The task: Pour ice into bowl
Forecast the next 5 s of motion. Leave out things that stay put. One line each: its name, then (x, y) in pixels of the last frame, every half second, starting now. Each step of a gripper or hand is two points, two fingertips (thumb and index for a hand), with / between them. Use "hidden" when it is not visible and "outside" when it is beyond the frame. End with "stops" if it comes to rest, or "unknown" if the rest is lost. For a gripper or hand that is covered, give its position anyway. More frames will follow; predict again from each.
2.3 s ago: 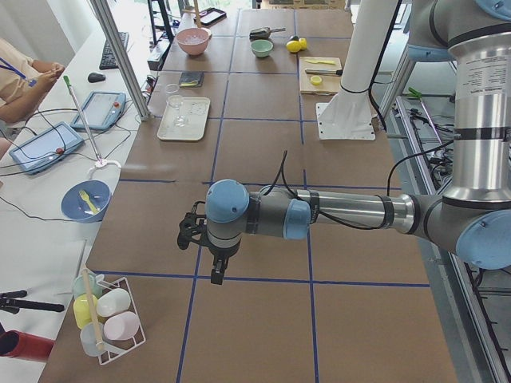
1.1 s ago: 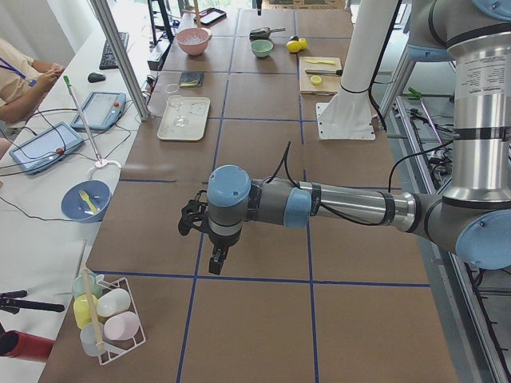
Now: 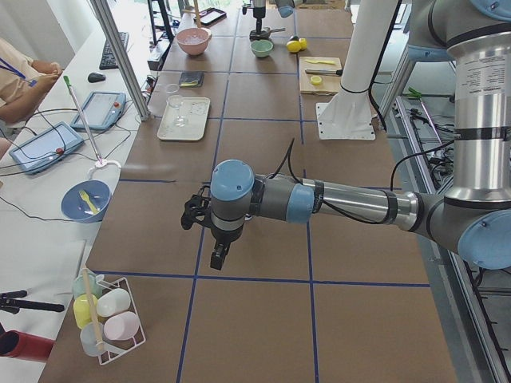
green bowl: (262, 48) (260, 48) (258, 48) (257, 48) (254, 68) (252, 91) (253, 108) (257, 121) stops
hand on the left: (53, 74)/(59, 74) (67, 74)/(74, 75) (81, 73)/(89, 76) (95, 73)/(103, 77) stops
robot's left gripper: (219, 265)/(229, 237) (219, 262)/(229, 235) (218, 262)/(229, 234) (218, 260)/(229, 233) (215, 257)/(227, 230) (213, 255)/(226, 228) (212, 253)/(225, 227) (212, 248)/(225, 222) (212, 228)/(227, 203) (210, 219)/(227, 196) (208, 210)/(222, 188)
robot's right gripper: (259, 40)/(260, 35) (262, 44)/(262, 39) (262, 46)/(262, 42) (259, 44)/(259, 44) (254, 54)/(254, 54) (256, 84)/(256, 84) (261, 110)/(262, 110) (263, 117)/(264, 117) (256, 113)/(262, 109) (253, 82)/(261, 80) (250, 62)/(260, 61)

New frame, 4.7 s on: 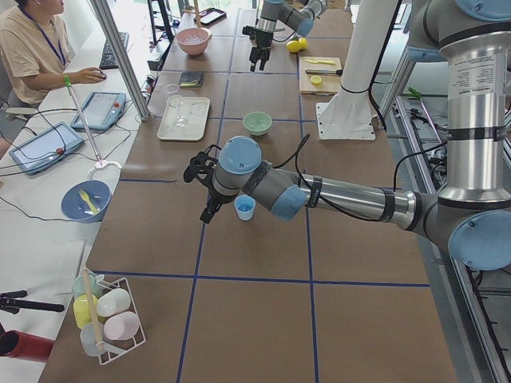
hand on the left: (97, 70)/(106, 75) (98, 68)/(106, 72) (105, 50)/(112, 49) (107, 45)/(114, 42) (107, 45)/(114, 42) (104, 52)/(112, 50) (98, 66)/(106, 69) (97, 70)/(105, 74) (97, 70)/(105, 75) (100, 64)/(109, 66) (105, 56)/(112, 55)
robot's left gripper: (208, 216)/(223, 194) (212, 210)/(224, 188) (226, 218)/(234, 196) (241, 228)/(248, 205) (245, 230)/(249, 207) (253, 232)/(256, 210) (260, 222)/(263, 203) (257, 219)/(260, 201) (255, 217)/(257, 199) (249, 222)/(250, 203) (243, 221)/(244, 202)
robot's right gripper: (253, 72)/(261, 70) (250, 60)/(259, 58) (250, 58)/(258, 55) stops

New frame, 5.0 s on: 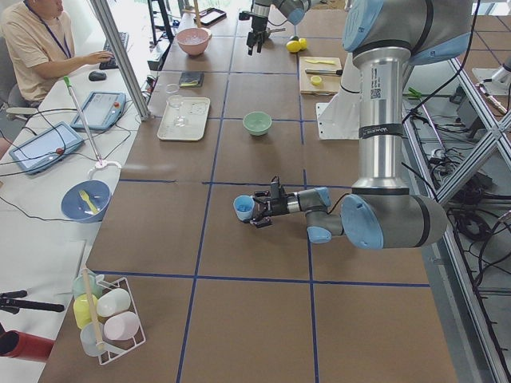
light blue cup: (244, 207) (240, 207) (237, 206) (241, 177) (245, 148) (250, 129) (256, 121) (260, 115) (255, 121) stops
hand on the left: (105, 56)/(113, 54) (101, 63)/(109, 64) (97, 69)/(106, 74) (97, 70)/(106, 75) (97, 70)/(106, 75) (97, 70)/(106, 75) (97, 70)/(105, 75) (94, 67)/(102, 72) (79, 54)/(87, 58) (66, 57)/(73, 61) (54, 59)/(61, 63)
robot's left gripper: (244, 221)/(244, 202) (236, 219)/(236, 200) (232, 218)/(232, 202) (231, 203)/(232, 189) (233, 159)/(237, 149) (245, 133)/(251, 128) (253, 120)/(259, 119) (252, 115)/(258, 122) (248, 117)/(253, 129) stops

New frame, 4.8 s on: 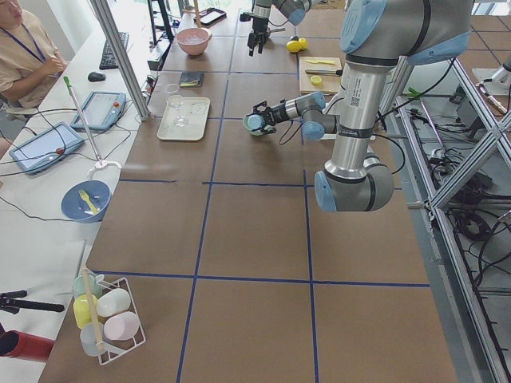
light blue cup: (255, 121) (255, 127) (255, 132) (252, 144) (247, 159) (244, 173) (241, 187) (239, 200) (238, 210) (240, 215) (243, 219)
hand on the left: (57, 59)/(65, 64) (46, 58)/(53, 62) (34, 56)/(41, 61) (31, 55)/(38, 60) stops
hand on the right: (61, 57)/(67, 64) (49, 55)/(54, 64) (38, 54)/(41, 65) (35, 53)/(37, 65) stops
robot's left gripper: (247, 117)/(252, 131) (245, 120)/(251, 130) (247, 135)/(252, 133) (247, 150)/(248, 142) (241, 164)/(242, 155) (239, 195)/(242, 181) (235, 213)/(238, 200) (232, 214)/(234, 201) (232, 221)/(234, 208) (233, 226)/(235, 213) (236, 229)/(240, 210)

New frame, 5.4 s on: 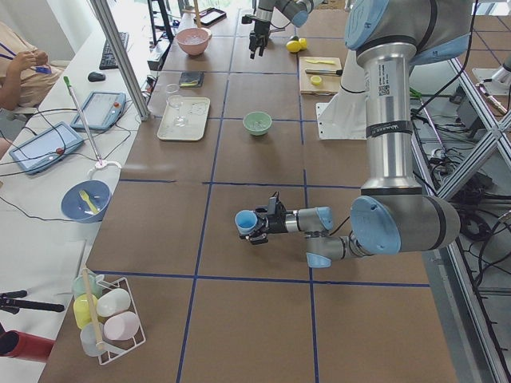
green bowl: (257, 123) (257, 123) (257, 123) (257, 123) (257, 123) (257, 123) (257, 123) (257, 123) (258, 108) (261, 86) (264, 65)
robot's left gripper: (240, 235)/(244, 216) (252, 236)/(260, 218) (271, 236)/(282, 219) (270, 246)/(285, 230) (243, 249)/(258, 231) (228, 241)/(244, 223) (225, 238)/(242, 221) (225, 242)/(240, 224) (219, 247)/(231, 226) (222, 238)/(230, 214) (216, 243)/(227, 219)
robot's right gripper: (253, 60)/(260, 57) (253, 60)/(260, 57) (253, 61)/(261, 58) (260, 71)/(267, 68) (271, 90)/(277, 86) (265, 110)/(272, 102) (261, 120)/(267, 112) (263, 120)/(264, 118) (262, 102)/(263, 101) (264, 74)/(264, 74) (265, 58)/(265, 58)

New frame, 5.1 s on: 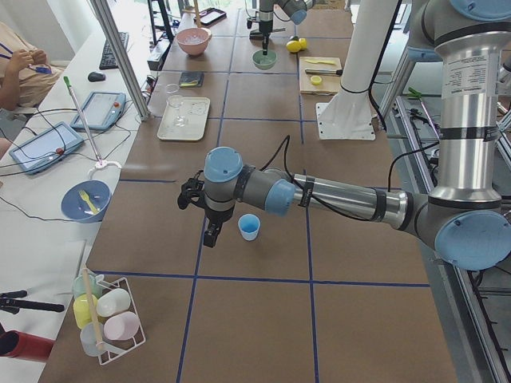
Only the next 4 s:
robot's left gripper: (213, 244)/(224, 219) (210, 245)/(222, 220) (210, 243)/(222, 219) (210, 242)/(222, 218) (209, 241)/(221, 217) (212, 259)/(227, 234) (232, 274)/(242, 246) (229, 276)/(240, 248) (226, 272)/(238, 245)
robot's right gripper: (266, 55)/(266, 55) (263, 49)/(263, 49) (263, 50)/(263, 50) (263, 51)/(263, 49) (255, 33)/(256, 28) (255, 11)/(254, 5) (255, 4)/outside stops

